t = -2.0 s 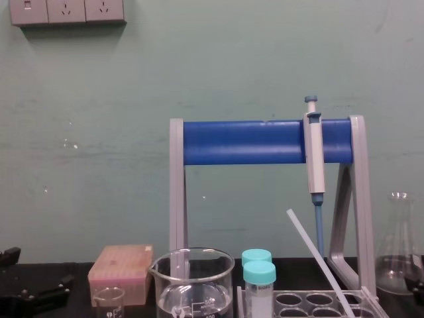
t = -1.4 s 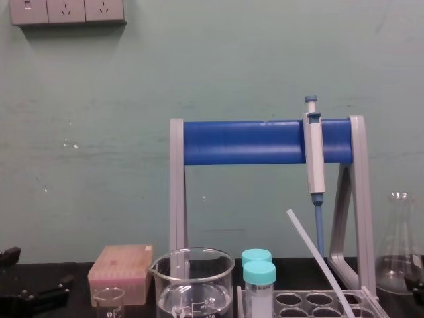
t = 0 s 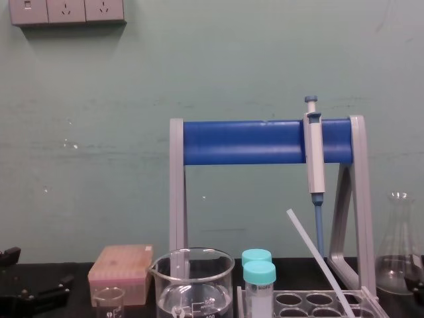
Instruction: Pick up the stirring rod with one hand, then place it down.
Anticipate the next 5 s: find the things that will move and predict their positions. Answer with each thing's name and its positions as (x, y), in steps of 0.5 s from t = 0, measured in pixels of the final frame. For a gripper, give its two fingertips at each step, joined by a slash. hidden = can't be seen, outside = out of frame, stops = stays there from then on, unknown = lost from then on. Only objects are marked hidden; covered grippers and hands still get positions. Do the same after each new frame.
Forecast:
white stirring rod: (329, 278) (329, 278) (329, 278) (329, 278) (329, 278) (329, 278) (329, 278) (329, 278) (333, 277) (334, 253) (335, 163)
right black gripper: (409, 282)/(423, 253) (408, 282)/(423, 253) (396, 265)/(423, 237) (336, 238)/(375, 207) (302, 241)/(335, 215) (285, 249)/(315, 229) (286, 248)/(314, 229) (291, 244)/(308, 233) (300, 240)/(306, 237) (303, 215)/(309, 211) (312, 113)/(318, 111)

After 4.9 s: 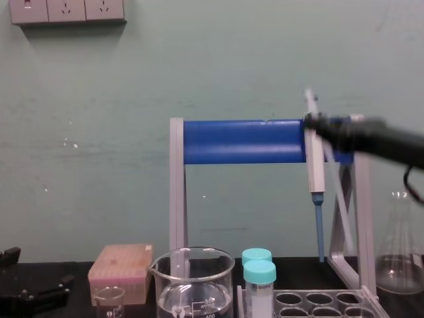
white stirring rod: (332, 172) (348, 127) (353, 158) (355, 169) stops
right black gripper: (307, 122)/(313, 119) (330, 78)/(337, 76) (332, 107)/(338, 104) (332, 117)/(339, 115) stops

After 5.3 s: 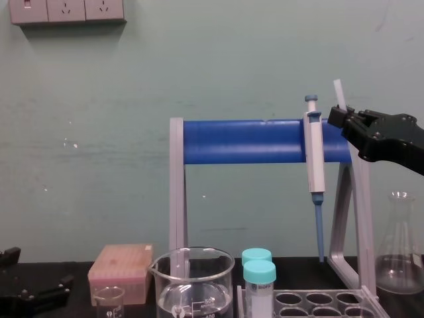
white stirring rod: (354, 168) (348, 182) (342, 196) (337, 212) (333, 227) (328, 244) (327, 261) (329, 272) (329, 272) (329, 276) (329, 277)
right black gripper: (332, 116)/(339, 113) (323, 129)/(330, 127) (315, 143)/(322, 140) (307, 158)/(314, 156) (303, 174)/(309, 171) (296, 195)/(303, 192) (292, 216)/(299, 212) (293, 229)/(300, 225) (293, 227)/(300, 223) (287, 229)/(300, 221) (281, 232)/(303, 218)

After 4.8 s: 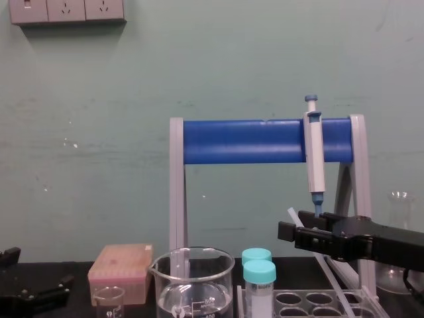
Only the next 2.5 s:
right black gripper: (282, 231)/(301, 219) (279, 233)/(305, 217) (330, 167)/(367, 149) (372, 209)/(414, 195) (380, 223)/(423, 209) (380, 223)/(423, 209)

